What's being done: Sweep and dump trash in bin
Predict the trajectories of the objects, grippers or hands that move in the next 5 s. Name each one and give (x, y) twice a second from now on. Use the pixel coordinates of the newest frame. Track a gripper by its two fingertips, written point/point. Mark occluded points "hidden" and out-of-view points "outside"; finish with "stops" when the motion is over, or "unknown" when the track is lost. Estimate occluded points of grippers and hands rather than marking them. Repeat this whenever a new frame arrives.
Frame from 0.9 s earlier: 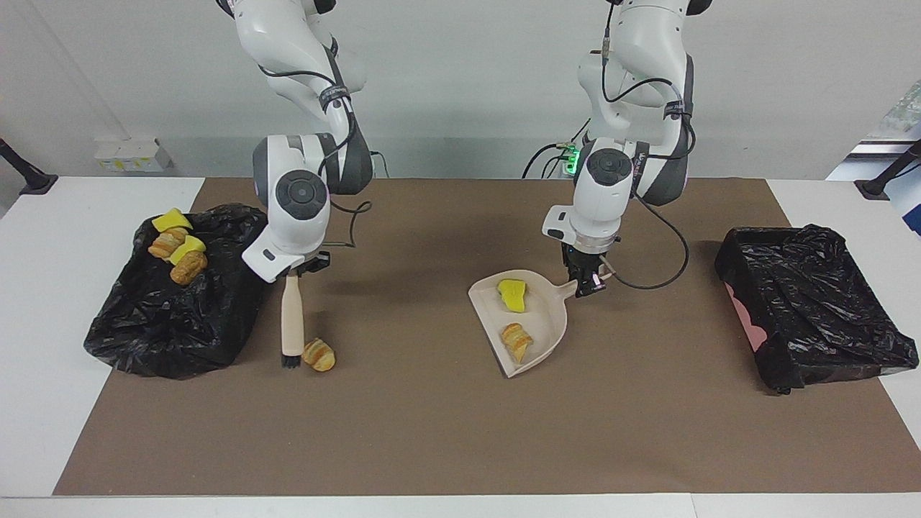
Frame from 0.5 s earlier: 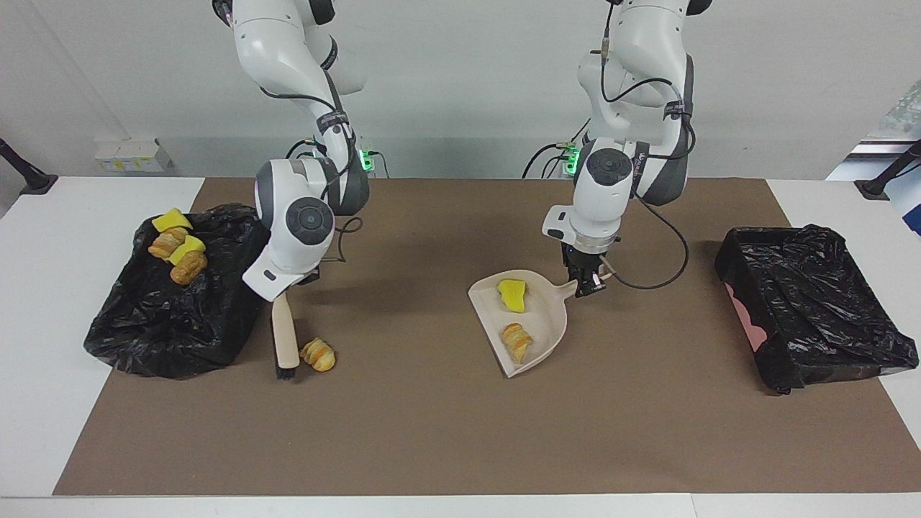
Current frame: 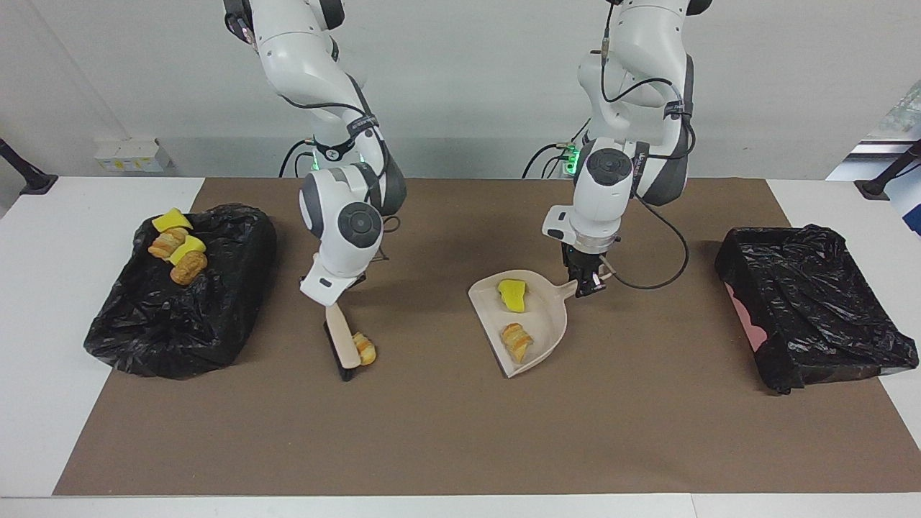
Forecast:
beige hand brush: (337, 332) (412, 314) (444, 300) (465, 285) (452, 268) (491, 232) (500, 221) stops
beige dustpan: (522, 319) (522, 319) (527, 320) (540, 319) (598, 303) (721, 277) (835, 268) (877, 264) (889, 256) (853, 257) (772, 288)
small striped pastry: (361, 348) (439, 332) (484, 321) (528, 310) (584, 295) (701, 269) (809, 262) (826, 267) (784, 281) (786, 282) hidden
striped croissant: (515, 341) (515, 341) (524, 344) (539, 344) (595, 329) (720, 302) (840, 294) (859, 297) (811, 311) (822, 315) hidden
yellow sponge piece: (512, 295) (512, 295) (525, 295) (544, 293) (603, 279) (723, 254) (828, 241) (851, 247) (830, 274) (839, 281) hidden
robot's left gripper: (573, 285)/(580, 295) (573, 285)/(580, 295) (573, 285)/(580, 295) (585, 287)/(592, 297) (664, 270)/(671, 281) (787, 244)/(797, 255) (902, 221)/(917, 231) outside outside (916, 194)/outside (793, 229)/(811, 236)
robot's right gripper: (330, 293)/(341, 291) (394, 282)/(404, 279) (457, 262)/(466, 257) (441, 258)/(451, 253) (441, 232)/(451, 230) (486, 202)/(495, 201) (490, 198)/(504, 198) (478, 192)/(515, 191) (405, 202)/(448, 198) (323, 217)/(371, 212) (246, 220)/(297, 222)

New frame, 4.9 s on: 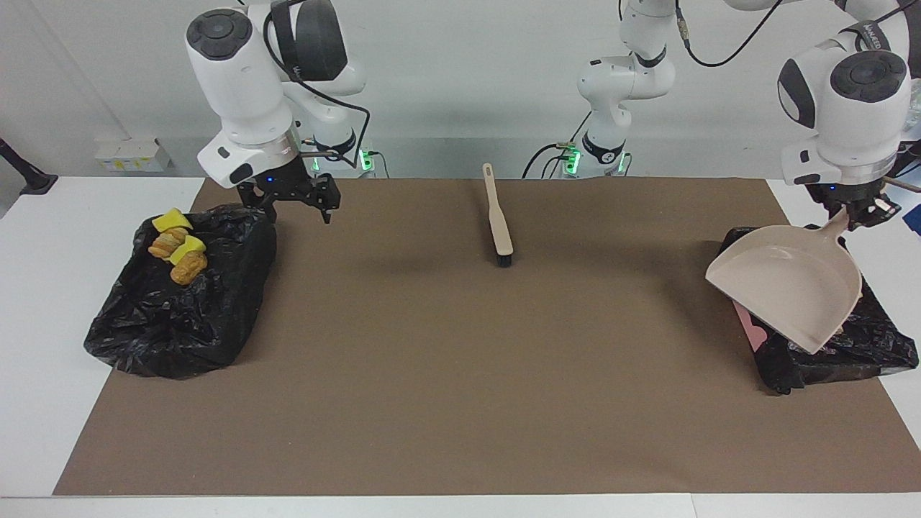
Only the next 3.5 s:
beige dustpan: (790, 281) (709, 313) (592, 363) (548, 375) (537, 373) stops
robot's left gripper: (818, 222)/(835, 230) (692, 255)/(708, 259) (586, 295)/(601, 297) (541, 315)/(555, 316) (522, 317)/(536, 318) (524, 315)/(558, 316) (590, 286)/(635, 288) (715, 224)/(769, 229)
robot's right gripper: (266, 220)/(317, 221) (196, 202)/(248, 207) (201, 187)/(252, 191) stops

